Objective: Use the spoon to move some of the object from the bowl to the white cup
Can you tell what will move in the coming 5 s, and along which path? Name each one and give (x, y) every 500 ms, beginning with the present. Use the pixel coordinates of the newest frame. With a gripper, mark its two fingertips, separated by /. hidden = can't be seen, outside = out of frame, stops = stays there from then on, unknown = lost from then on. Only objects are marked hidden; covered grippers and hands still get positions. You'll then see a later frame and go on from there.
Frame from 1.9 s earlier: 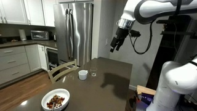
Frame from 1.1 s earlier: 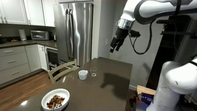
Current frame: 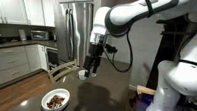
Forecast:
gripper: (94, 73)/(87, 76) (82, 87)/(72, 93) (70, 96)/(56, 100) (60, 104)/(42, 108) outside outside outside outside outside outside outside

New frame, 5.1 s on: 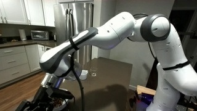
gripper: outside outside outside outside outside outside (57, 108)/outside (57, 109)/outside (54, 110)/outside outside outside

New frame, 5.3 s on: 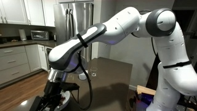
metal spoon: hidden hidden hidden (62, 101) (66, 97) (66, 95) (66, 94) stops
gripper: outside outside outside (64, 110)/outside (72, 100)/(67, 110) (76, 95)/(71, 105) (77, 92)/(73, 103) (76, 91)/(70, 100) (78, 90)/(71, 99) (78, 88)/(70, 97) (78, 89)/(70, 98)

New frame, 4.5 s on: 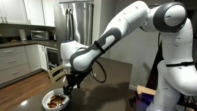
gripper: (79, 88)/(71, 97) (78, 89)/(70, 98) (76, 89)/(66, 98) (76, 89)/(67, 97) (78, 87)/(67, 94) (79, 86)/(68, 91) (79, 87)/(68, 90) (76, 87)/(65, 89) (70, 89)/(57, 90) (71, 101)/(57, 101) (75, 110)/outside

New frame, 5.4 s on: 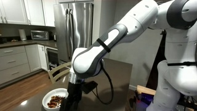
metal spoon: (67, 96) (67, 95) (66, 94) (65, 93) (64, 92) (63, 92) stops
gripper: (75, 110)/outside (76, 101)/outside (77, 94)/(71, 105) (76, 91)/(70, 102) (77, 91)/(70, 101) (78, 89)/(71, 98) (78, 89)/(68, 97) (79, 84)/(69, 90) (78, 86)/(68, 90) (78, 86)/(70, 89) (78, 87)/(70, 89)

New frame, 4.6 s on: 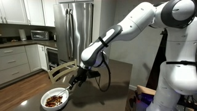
metal spoon: (62, 92) (62, 92) (62, 92) (62, 91) (62, 91) (62, 91) (62, 91) (61, 90) (60, 90) (61, 90) (65, 88)
gripper: (79, 86)/(70, 89) (77, 87)/(69, 88) (75, 87)/(66, 87) (72, 86)/(63, 85) (72, 87)/(64, 85) (71, 87)/(64, 84) (70, 88)/(62, 84) (66, 88)/(63, 87) (64, 88)/(64, 87) (66, 86)/(65, 86) (70, 84)/(70, 84)

